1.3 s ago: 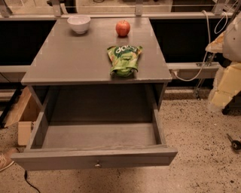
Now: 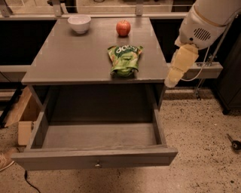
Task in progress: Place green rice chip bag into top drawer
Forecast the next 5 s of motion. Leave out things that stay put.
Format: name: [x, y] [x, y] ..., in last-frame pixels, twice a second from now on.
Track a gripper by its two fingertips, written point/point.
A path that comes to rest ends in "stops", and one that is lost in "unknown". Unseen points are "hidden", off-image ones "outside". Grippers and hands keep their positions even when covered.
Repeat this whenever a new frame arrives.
green rice chip bag: [125, 60] [125, 60] [125, 60] [125, 60] [125, 60] [125, 60] [125, 60] [125, 60] [123, 60] [123, 62] [128, 63]
robot gripper with yellow fingers: [169, 85]/[177, 44] [160, 78]/[177, 44] [152, 64]/[180, 43] [141, 61]/[175, 47] [133, 57]/[169, 47] [126, 55]/[162, 47] [119, 57]/[153, 50] [112, 59]/[143, 53] [111, 62]/[136, 56] [116, 64]/[134, 58] [127, 66]/[137, 60]

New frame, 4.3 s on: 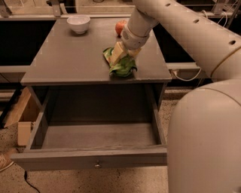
green rice chip bag: [122, 61] [127, 63] [132, 64] [131, 70] [128, 87] [122, 108] [113, 123] [106, 121] [103, 118] [105, 116] [110, 115]
robot gripper with yellow fingers: [113, 64]/[133, 58] [123, 65]/[136, 59] [134, 67]/[140, 60] [134, 73]/[140, 66] [132, 91]/[137, 84] [127, 111]/[132, 104] [118, 126]/[123, 119] [110, 123]/[115, 117] [107, 121]/[112, 116] [108, 119]/[113, 115] [112, 118]/[117, 114]

